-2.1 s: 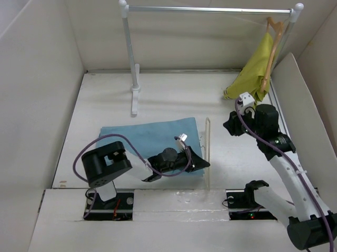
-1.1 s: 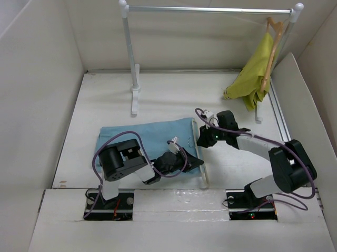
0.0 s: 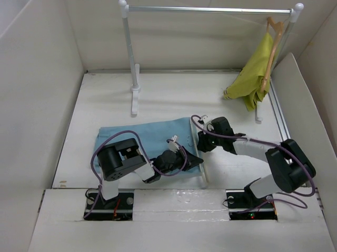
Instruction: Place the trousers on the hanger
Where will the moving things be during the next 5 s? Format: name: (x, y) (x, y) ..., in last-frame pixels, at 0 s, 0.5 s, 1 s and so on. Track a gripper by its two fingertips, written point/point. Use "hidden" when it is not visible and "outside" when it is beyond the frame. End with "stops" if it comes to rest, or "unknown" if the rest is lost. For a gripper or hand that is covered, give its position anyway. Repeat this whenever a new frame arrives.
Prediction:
blue trousers: (149, 147) (149, 147) (159, 147) (168, 146) (166, 146) (167, 146) (171, 147) (175, 147) (172, 148) (173, 147) (180, 146)
cream plastic hanger: (198, 152) (196, 151) (200, 149) (204, 146) (203, 146) (204, 147) (202, 147) (197, 146) (189, 145) (188, 146) (185, 147)
robot's left gripper: (202, 160)/(203, 159) (197, 159)/(198, 158) (198, 157)/(199, 157) (199, 153)/(201, 152) (203, 155)/(204, 154) (203, 156)/(204, 155) (203, 155)/(205, 154) (192, 154)/(194, 153) (188, 153)/(189, 153) (186, 154)/(188, 153) (182, 155)/(184, 155)
robot's right gripper: (197, 148)/(198, 147) (200, 143)/(200, 143) (206, 143)/(206, 143) (223, 142)/(223, 142) (214, 153)/(222, 148) (212, 162)/(217, 159) (214, 157)/(214, 157) (226, 155)/(226, 155) (213, 141)/(222, 137) (212, 133)/(212, 133) (227, 133)/(227, 133)

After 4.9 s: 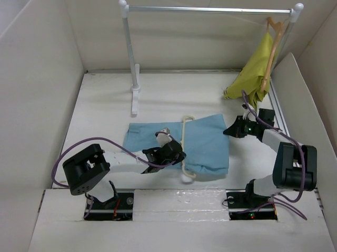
blue trousers: (179, 145) (182, 147) (174, 145) (175, 146) (180, 148) (182, 148) (183, 147) (184, 148) (190, 149) (192, 149) (190, 151)
cream plastic hanger: (185, 147) (186, 149) (182, 146) (183, 145) (182, 147) (180, 145) (174, 144) (182, 141) (185, 138) (189, 136) (188, 137)
robot's left gripper: (183, 155)/(184, 154) (182, 157)/(183, 156) (182, 150)/(184, 150) (180, 153)/(182, 153) (178, 155)/(180, 154) (174, 152)/(176, 152) (169, 151)/(171, 151) (181, 146)/(183, 146) (186, 142)/(188, 142) (188, 138)/(190, 138) (186, 138)/(188, 138)
robot's right gripper: (225, 131)/(225, 131) (230, 135)/(230, 135) (221, 152)/(231, 151) (215, 154)/(217, 154) (231, 151)/(231, 151) (230, 148)/(230, 148) (233, 147)/(233, 147) (228, 148)/(236, 147) (206, 151)/(212, 143) (180, 162)/(187, 155) (176, 153)/(181, 150)

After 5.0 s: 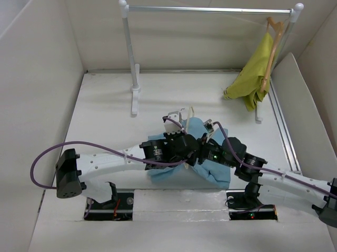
blue trousers: (190, 151) (184, 144) (187, 138) (187, 107) (203, 92) (226, 91) (244, 80) (250, 66) (253, 63) (249, 63) (224, 70)
cream plastic hanger: (188, 137) (182, 129) (187, 121) (190, 81) (199, 61) (210, 61) (232, 45) (243, 29) (248, 27) (249, 28) (233, 38)
robot's left gripper: (186, 138)/(188, 138) (182, 133)/(184, 133) (173, 111)/(183, 108) (157, 113)/(165, 110) (156, 123)/(165, 120) (160, 127)/(168, 125) (169, 115)/(182, 112) (182, 105)/(197, 102) (184, 97)/(196, 92) (183, 102)/(195, 99) (182, 107)/(194, 104)
robot's right gripper: (176, 153)/(181, 150) (176, 153)/(177, 152) (184, 140)/(185, 139) (199, 99)/(199, 98) (219, 61)/(220, 61) (243, 36)/(243, 36) (260, 17)/(260, 17) outside outside outside (263, 32)/(264, 32)

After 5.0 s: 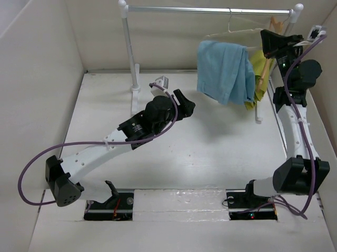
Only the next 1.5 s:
blue trousers: (225, 71) (211, 50) (217, 65) (212, 51)
cream plastic hanger: (234, 38) (223, 39) (223, 43) (215, 38)
robot's left gripper: (182, 107)/(194, 104) (180, 110)/(191, 107) (172, 116)/(186, 113) (155, 145)/(169, 142)
robot's right gripper: (264, 29)/(265, 29) (242, 61)/(254, 59) (238, 93)/(254, 86) (228, 155)/(244, 147)

